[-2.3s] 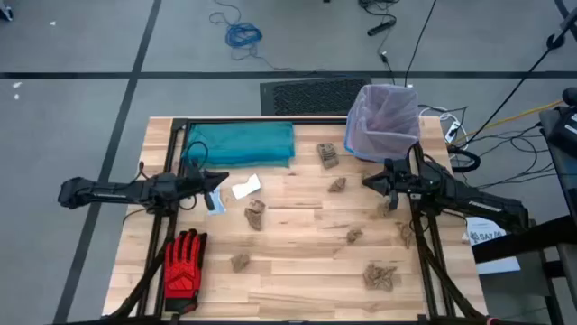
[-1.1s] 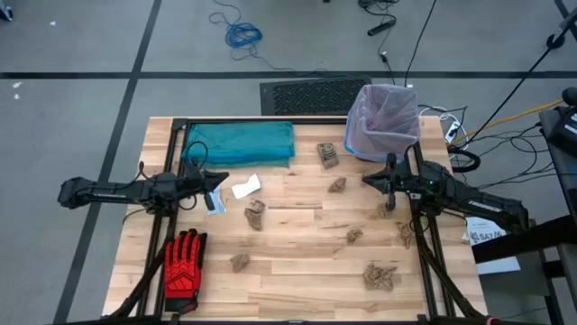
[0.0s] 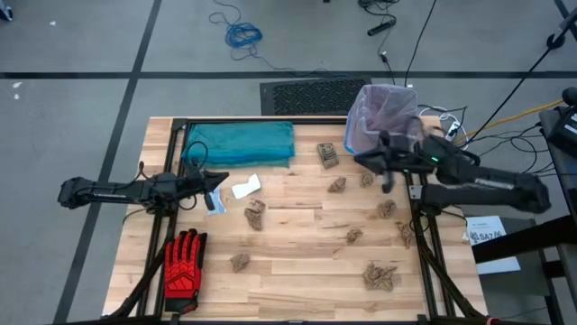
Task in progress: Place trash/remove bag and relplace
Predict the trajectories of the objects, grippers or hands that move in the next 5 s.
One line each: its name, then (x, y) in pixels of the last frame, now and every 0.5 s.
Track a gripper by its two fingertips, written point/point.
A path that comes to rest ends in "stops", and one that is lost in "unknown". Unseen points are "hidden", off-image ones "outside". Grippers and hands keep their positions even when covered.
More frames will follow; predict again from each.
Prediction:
brown cardboard scrap: (328, 155) hidden (328, 155) (328, 155) (327, 159) hidden hidden hidden hidden hidden (377, 127)
robot's left gripper: (231, 175)/(231, 175) (231, 175)/(231, 175) (231, 175)/(231, 175) (231, 175)/(231, 175) (231, 175)/(231, 175) (230, 173)/(230, 173) (220, 156)/(220, 156) (217, 149)/(217, 149) (245, 158)/(245, 158) stops
robot's right gripper: (349, 158)/(349, 158) (314, 157)/(315, 156) (316, 158)/(325, 152) (319, 158)/(330, 151) (322, 159)/(322, 158) (316, 144)/(316, 144) (367, 107)/(367, 107) (389, 114)/(391, 114) (375, 116)/(386, 109) (353, 175)/(355, 163) (337, 193)/(340, 181)

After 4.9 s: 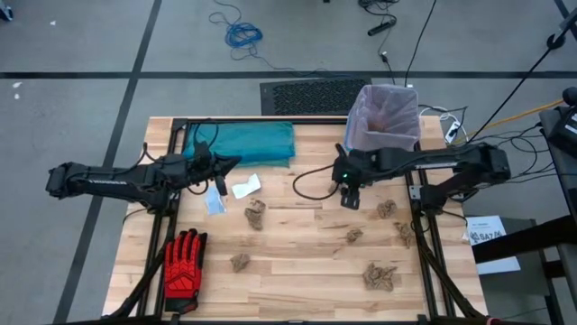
crumpled brown paper: (337, 185) hidden hidden hidden hidden hidden hidden (377, 115) stops
robot's left gripper: (242, 158)/(242, 158) (242, 158)/(242, 158) (242, 158)/(242, 158) (242, 158)/(242, 158) (242, 158)/(242, 158) (243, 162)/(243, 162) (251, 181)/(252, 184) (253, 188)/(257, 194) (255, 190)/(257, 195) (266, 185)/(266, 185) (265, 187)/(267, 190)
robot's right gripper: (340, 190)/(342, 179) (334, 192)/(338, 182) (335, 194)/(335, 193) (307, 175)/(307, 175) (363, 99)/(363, 99) (385, 98)/(387, 96) (379, 98)/(390, 89) (374, 80)/(385, 71) (374, 87)/(384, 79) (379, 82)/(379, 82) (379, 78)/(380, 78)

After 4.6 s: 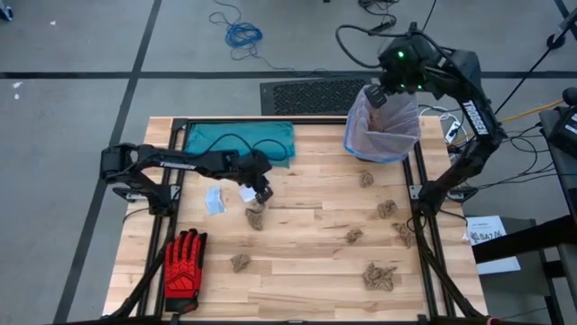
brown cardboard scrap: (377, 127) (377, 127) (377, 127) (377, 127) (377, 127) hidden hidden (342, 159) stops
crumpled brown paper: (377, 115) (377, 115) (377, 115) (377, 115) (377, 115) hidden hidden hidden (344, 143) stops
white paper scrap: (251, 191) (251, 193) (251, 193) (254, 189) hidden (254, 144) (253, 143) (255, 141) (276, 125) (310, 124) (348, 136)
bin with translucent liner: (382, 124) (382, 124) (382, 124) (382, 124) (382, 124) (382, 124) (373, 134) (353, 150) (348, 153) stops
crumpled brown paper: (366, 180) (366, 180) (366, 180) (366, 180) (366, 180) (366, 180) (366, 180) (362, 193) stops
robot's left gripper: (268, 182)/(268, 182) (263, 184)/(266, 189) (261, 188)/(265, 194) (268, 186)/(268, 186) (268, 169)/(268, 169) (255, 145)/(255, 145) (251, 141)/(251, 141) (252, 140)/(252, 140) (268, 120)/(268, 120) (323, 115)/(323, 115) (347, 136)/(347, 136)
robot's right gripper: (379, 80)/(379, 80) (379, 78)/(380, 78) (380, 78)/(380, 78) (380, 78)/(380, 78) (374, 83)/(375, 83) (373, 113)/(373, 113) (357, 143)/(357, 143) (327, 159)/(327, 159) (336, 130)/(336, 130) (365, 114)/(365, 114) (371, 112)/(371, 112)

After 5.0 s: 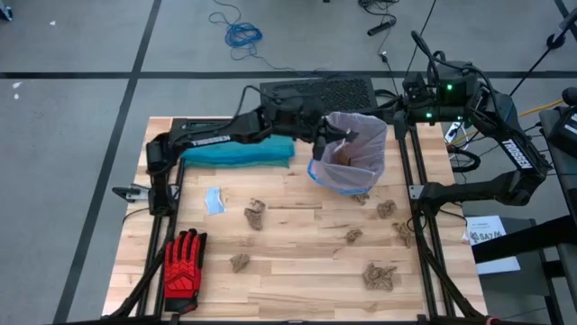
white paper scrap: (348, 136) (345, 147) (341, 157) (339, 163) stops
crumpled brown paper: (361, 197) (361, 197) (361, 197) (361, 197) (361, 197) (361, 197) (360, 197) (356, 199) (331, 207) (347, 147) (349, 147)
robot's left gripper: (347, 136)/(347, 136) (345, 129)/(346, 134) (300, 100)/(300, 100) (273, 100)/(273, 100) (255, 97)/(255, 97) (242, 100)/(242, 100) (240, 105)/(240, 105) (238, 105)/(238, 105) (235, 104)/(235, 104) (233, 101)/(233, 101) (230, 134)/(230, 134)
robot's right gripper: (371, 112)/(371, 112) (371, 112)/(371, 112) (382, 161)/(382, 161) (390, 215)/(390, 215) (374, 211)/(374, 211) (371, 201)/(377, 198) (363, 195)/(371, 192) (355, 201)/(356, 200) (332, 206)/(332, 206) (349, 147)/(349, 147) (353, 140)/(353, 139)

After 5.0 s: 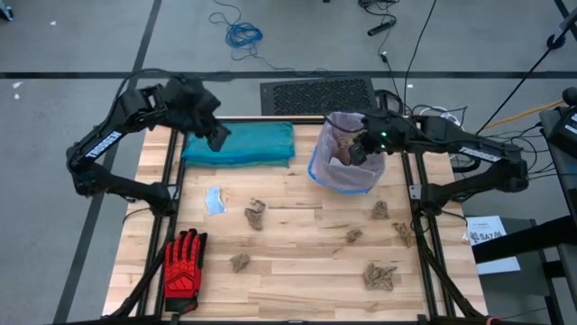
crumpled brown paper: (349, 147) (345, 153) stops
crumpled brown paper: (380, 210) (380, 210) (380, 210) hidden hidden (380, 210) hidden hidden hidden (347, 175) (349, 144)
robot's left gripper: (230, 134)/(230, 134) (233, 140)/(233, 140) (231, 135)/(231, 135) (238, 130)/(238, 130) (241, 144)/(241, 144) (244, 145)/(244, 145) (244, 145)/(244, 145) (244, 145)/(244, 145) (251, 136)/(251, 136) (253, 135)/(253, 135) (256, 134)/(256, 134)
robot's right gripper: (353, 140)/(353, 139) (352, 145)/(359, 140) (376, 178)/(379, 174) (386, 214)/(386, 213) (379, 223)/(389, 219) (375, 210)/(388, 207) (373, 208)/(385, 207) (370, 215)/(371, 215) (341, 242)/(341, 242) (347, 161)/(347, 161) (360, 141)/(360, 141)

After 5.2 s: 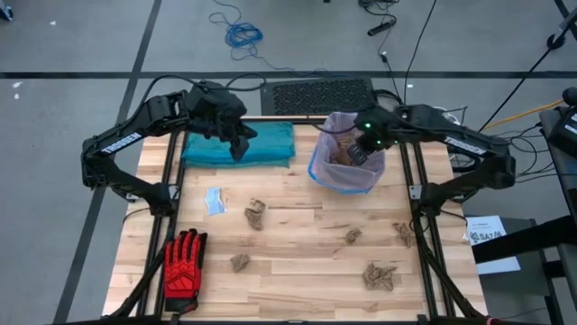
crumpled brown paper: (348, 148) (343, 155) (344, 160) (344, 160) (344, 160) (344, 160) (344, 160) (344, 160) hidden (344, 160) (344, 160)
crumpled brown paper: (353, 236) (353, 236) (353, 236) hidden hidden hidden hidden hidden hidden hidden (343, 158)
robot's left gripper: (256, 134)/(256, 134) (255, 135)/(255, 135) (249, 138)/(249, 138) (247, 141)/(247, 141) (241, 146)/(241, 146) (238, 148)/(238, 148) (237, 149)/(237, 149) (237, 150)/(237, 150) (237, 151)/(237, 151) (239, 156)/(239, 156) (242, 162)/(243, 164)
robot's right gripper: (357, 144)/(360, 142) (351, 153)/(361, 144) (371, 209)/(373, 198) (362, 236)/(363, 223) (342, 245)/(345, 228) (345, 246)/(348, 232) (345, 237)/(345, 236) (337, 226)/(337, 226) (331, 149)/(331, 149) (349, 125)/(349, 125) (336, 132)/(341, 126)

